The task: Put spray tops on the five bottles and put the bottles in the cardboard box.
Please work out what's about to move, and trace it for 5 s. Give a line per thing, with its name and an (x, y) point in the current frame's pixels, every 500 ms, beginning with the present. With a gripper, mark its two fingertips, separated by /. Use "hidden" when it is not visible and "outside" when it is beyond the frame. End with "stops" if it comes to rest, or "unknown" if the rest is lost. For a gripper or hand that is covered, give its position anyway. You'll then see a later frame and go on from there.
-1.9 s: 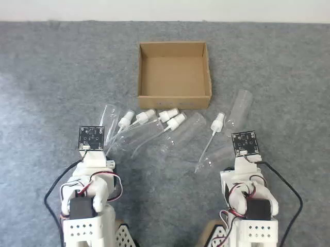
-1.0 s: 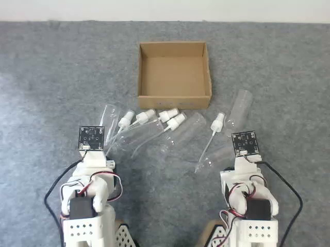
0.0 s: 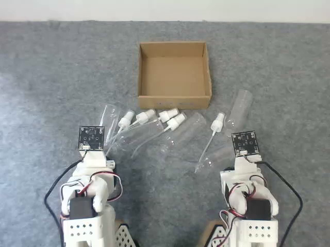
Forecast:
right gripper: (234, 154)/(237, 154) (234, 154)/(237, 154) (234, 154)/(237, 154) (234, 154)/(237, 154) (234, 154)/(237, 154) (240, 152)/(244, 151) (257, 145)/(261, 145) (274, 138)/(278, 138) (267, 141)/(271, 139) (244, 151)/(247, 145) (222, 160)/(224, 150)

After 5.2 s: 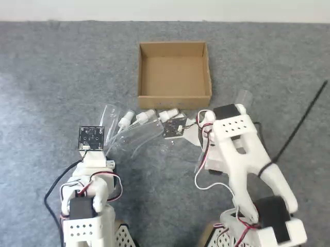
right gripper: (212, 164)/(214, 152) (212, 166)/(217, 144) (216, 165)/(228, 143) (218, 164)/(236, 145) (218, 164)/(237, 145) (221, 162)/(240, 143) (225, 161)/(243, 142) (228, 163)/(246, 144) (228, 163)/(245, 146) (227, 163)/(242, 148) (223, 161)/(238, 146)

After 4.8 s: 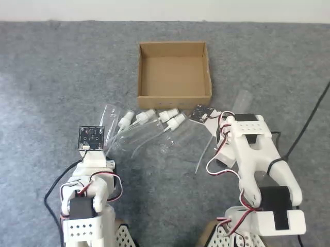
left gripper: (98, 149)/(102, 149) (98, 149)/(102, 149) (98, 149)/(102, 149) (98, 149)/(102, 149) (98, 149)/(102, 149) (98, 149)/(102, 149) (101, 150)/(104, 150) (111, 151)/(114, 152) (111, 148)/(114, 149) (96, 132)/(101, 132) (83, 120)/(90, 121)
right gripper: (227, 163)/(241, 148) (217, 158)/(233, 142) (207, 153)/(228, 139) (202, 148)/(224, 136) (196, 144)/(219, 132) (195, 137)/(220, 128) (201, 134)/(226, 126) (200, 130)/(223, 123) (199, 130)/(222, 125) stops

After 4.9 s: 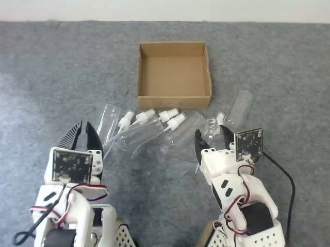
white spray top with tube: (119, 132) (119, 132) (119, 132) (119, 132) (119, 132) (118, 132) (116, 131) (115, 131) (115, 130) (109, 116) (104, 106)
clear plastic bottle: (106, 129) (106, 129) (106, 129) (106, 129) (105, 129) (98, 128) (91, 127) (81, 125) (75, 125) stops
left gripper: (81, 120)/(88, 121) (91, 118)/(98, 120) (99, 116)/(108, 118) (103, 113)/(117, 116) (107, 110)/(121, 114) (109, 114)/(124, 118) (111, 117)/(127, 122) (113, 119)/(129, 126) (118, 121)/(127, 126) (112, 110)/(121, 114) (109, 94)/(120, 98)

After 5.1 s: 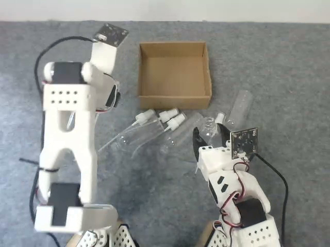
clear plastic bottle: (209, 135) (208, 134) (203, 133) (197, 131) (195, 131) (183, 135) (168, 146) (159, 153) (157, 155) (157, 155) (161, 152)
white spray top with tube: (103, 104) (97, 102) (93, 100) (104, 97) (107, 91) (100, 96) (100, 105) (109, 112) (118, 113) (125, 114) (145, 122)
left gripper: (108, 91)/(120, 95) (100, 88)/(113, 91) (91, 85)/(108, 87) (95, 83)/(116, 83) (96, 77)/(117, 73) (84, 82)/(106, 74) (82, 96)/(106, 86) (91, 104)/(116, 96) (100, 106)/(125, 98) (109, 105)/(133, 99) (132, 109)/(156, 110)
right gripper: (195, 127)/(217, 123) (193, 126)/(214, 121) (187, 125)/(208, 119) (181, 123)/(201, 116) (179, 123)/(199, 114) (167, 130)/(186, 119) (150, 144)/(168, 130) (141, 152)/(158, 136) (140, 154)/(156, 137) (140, 154)/(156, 137) (143, 151)/(160, 134)

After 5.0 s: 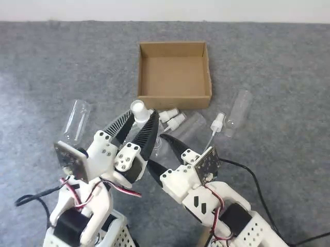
clear plastic bottle: (161, 152) (167, 147) (167, 147) (168, 146) (168, 146) (172, 143) (173, 142) (170, 137) (171, 136) (173, 136) (178, 136)
white spray top with tube: (145, 122) (151, 124) (161, 136) (163, 136) (163, 135) (169, 132) (170, 131) (179, 138) (183, 141) (186, 143) (190, 142)
left gripper: (132, 109)/(156, 110) (138, 111)/(161, 114) (154, 115)/(175, 125) (153, 114)/(177, 126) (140, 108)/(159, 113) (129, 104)/(147, 108) (138, 108)/(154, 112) (157, 118)/(171, 124) (143, 112)/(157, 116) (120, 102)/(135, 103) (84, 110)/(98, 108)
right gripper: (143, 151)/(160, 134) (150, 145)/(167, 130) (150, 145)/(167, 129) (151, 143)/(169, 128) (151, 143)/(169, 128) (156, 137)/(175, 125) (158, 136)/(176, 124) (159, 135)/(178, 123) (162, 135)/(181, 124) (166, 135)/(185, 125) (171, 134)/(189, 125)

